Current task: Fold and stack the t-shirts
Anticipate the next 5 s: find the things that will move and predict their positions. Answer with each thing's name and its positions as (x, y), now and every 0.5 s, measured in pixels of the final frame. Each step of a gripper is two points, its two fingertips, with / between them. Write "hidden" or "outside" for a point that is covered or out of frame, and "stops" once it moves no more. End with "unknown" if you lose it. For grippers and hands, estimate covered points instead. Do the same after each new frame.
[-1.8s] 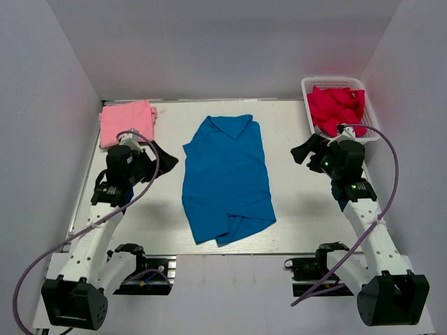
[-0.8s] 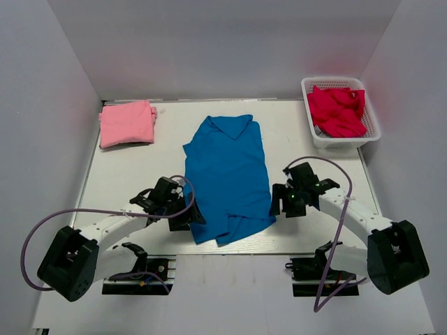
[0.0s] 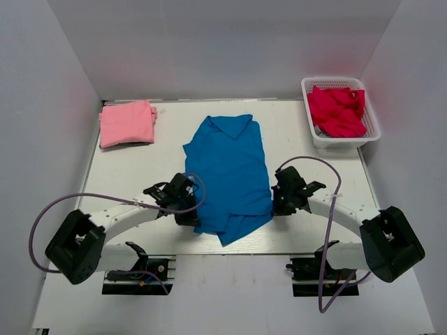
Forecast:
blue t-shirt: (228, 177) (235, 153) (241, 163) (238, 176) (218, 195) (221, 203) (221, 202) (222, 192) (223, 154) (223, 150) (223, 150)
robot's left gripper: (200, 224)/(200, 224) (205, 139)/(205, 139) (181, 80)/(181, 80) (147, 100)/(147, 100) (196, 116)/(196, 116) (173, 133)/(194, 128) (173, 175)/(195, 168) (188, 187)/(209, 181) (194, 140)/(213, 134) (167, 171)/(188, 161) (161, 221)/(181, 209)
robot's right gripper: (273, 213)/(273, 213) (284, 150)/(284, 150) (318, 103)/(318, 103) (318, 117)/(318, 117) (259, 137)/(259, 137) (243, 146)/(264, 143) (258, 184)/(279, 183) (253, 185)/(273, 186) (255, 148)/(274, 152) (263, 157)/(283, 160) (275, 176)/(295, 182)

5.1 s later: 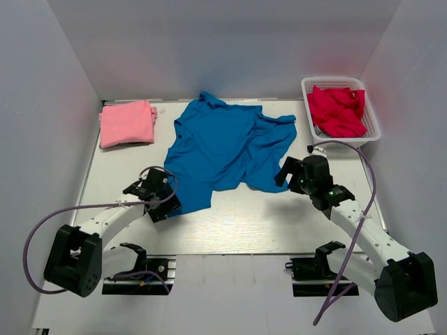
blue t-shirt: (223, 150) (223, 150) (224, 150) (225, 149) (231, 141) (243, 131) (226, 142) (234, 184) (227, 198) (224, 195) (222, 186)
robot's left gripper: (165, 217)/(180, 208) (177, 209)/(177, 209) (177, 209)/(177, 209) (177, 202)/(177, 202) (174, 153)/(174, 153) (130, 87)/(130, 87) (44, 52)/(44, 52) (47, 72)/(47, 72) (164, 94)/(164, 94) (173, 122)/(173, 122) (171, 112)/(171, 112)
robot's right gripper: (276, 176)/(296, 182) (281, 188)/(301, 196) (285, 188)/(289, 190) (289, 186)/(289, 186) (301, 150)/(301, 150) (354, 97)/(354, 97) outside (431, 100)/(431, 100) (313, 120)/(313, 120) (291, 131)/(291, 131) (290, 118)/(290, 118)

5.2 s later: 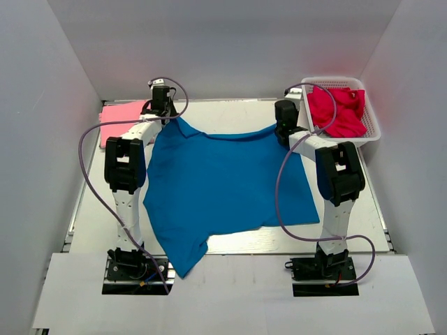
blue t-shirt: (222, 186) (222, 187) (225, 194) (224, 198) (223, 198) (223, 198) (221, 184) (218, 167) stops
robot's left gripper: (172, 112)/(172, 112) (167, 138)/(167, 138) (162, 174)/(162, 174) (163, 195)/(165, 193) (153, 193)/(171, 177) (163, 163)/(181, 150) (163, 152)/(180, 140) (167, 129)/(183, 118) (161, 181)/(180, 169) (161, 234)/(177, 218) (170, 225)/(170, 225)
robot's right gripper: (291, 118)/(291, 118) (294, 122)/(294, 122) (300, 132)/(300, 132) (303, 149)/(303, 149) (296, 159)/(318, 164) (270, 150)/(290, 152) (273, 143)/(291, 148) (271, 127)/(289, 130) (276, 154)/(296, 159) (282, 164)/(301, 171) (285, 167)/(303, 176)

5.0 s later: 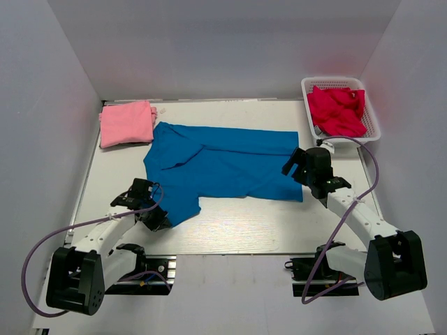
blue t-shirt: (217, 167) (217, 167) (217, 168) (219, 168) (223, 164) (224, 158) (224, 154) (224, 153) (224, 152) (225, 153) (226, 164)
robot's left gripper: (170, 225)/(170, 225) (168, 223)/(168, 223) (165, 223)/(165, 223) (165, 219)/(165, 219) (175, 179)/(175, 179) (174, 153)/(174, 153) (169, 138)/(169, 138) (171, 127)/(173, 125) (163, 135)/(180, 122) (162, 156)/(179, 143) (157, 173)/(173, 158)
robot's right gripper: (285, 167)/(303, 176) (289, 195)/(308, 205) (298, 197)/(301, 199) (303, 202)/(303, 202) (296, 180)/(296, 180) (301, 161)/(301, 161) (305, 159)/(305, 159) (302, 153)/(302, 153) (286, 143)/(306, 149) (275, 160)/(294, 165) (282, 173)/(301, 180)

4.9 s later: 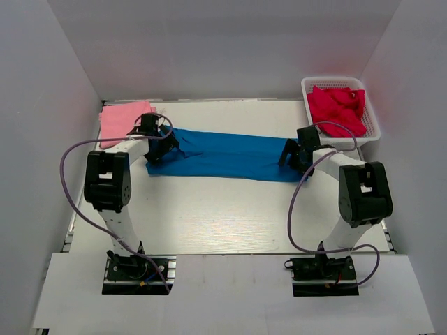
blue t-shirt: (226, 155) (225, 188) (225, 188) (225, 188) (225, 188) (225, 188) (225, 188) (225, 188) (226, 185) stops
robot's left gripper: (161, 162)/(177, 148) (147, 191)/(165, 175) (174, 190)/(193, 178) (186, 173)/(206, 164) (190, 154)/(210, 149) (178, 184)/(198, 176) (180, 186)/(200, 176) (177, 186)/(197, 177) (176, 186)/(196, 177) (181, 170)/(201, 161) (190, 148)/(210, 143)
robot's right gripper: (281, 165)/(300, 172) (282, 189)/(302, 195) (279, 190)/(298, 196) (280, 189)/(300, 195) (283, 189)/(303, 194) stops

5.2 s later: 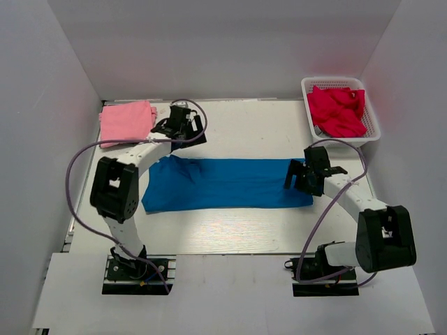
blue t-shirt: (226, 184) (226, 184) (227, 183) (239, 171) (235, 175) (230, 173) stops
robot's left gripper: (182, 144)/(203, 139) (163, 188)/(183, 176) (169, 181)/(187, 170) (205, 123)/(221, 113) (236, 112)/(248, 104) (218, 104)/(232, 97) (206, 77)/(226, 74) (200, 193)/(219, 190) (192, 239)/(212, 234) (200, 239)/(217, 235) (210, 233)/(210, 233)
robot's right gripper: (286, 186)/(306, 191) (283, 169)/(303, 174) (272, 169)/(290, 174) (257, 204)/(274, 204) (226, 239)/(236, 232) (228, 244)/(241, 232) (237, 215)/(256, 209) (246, 214)/(266, 210) (246, 235)/(264, 233) (244, 234)/(259, 232) (252, 232)/(253, 232)

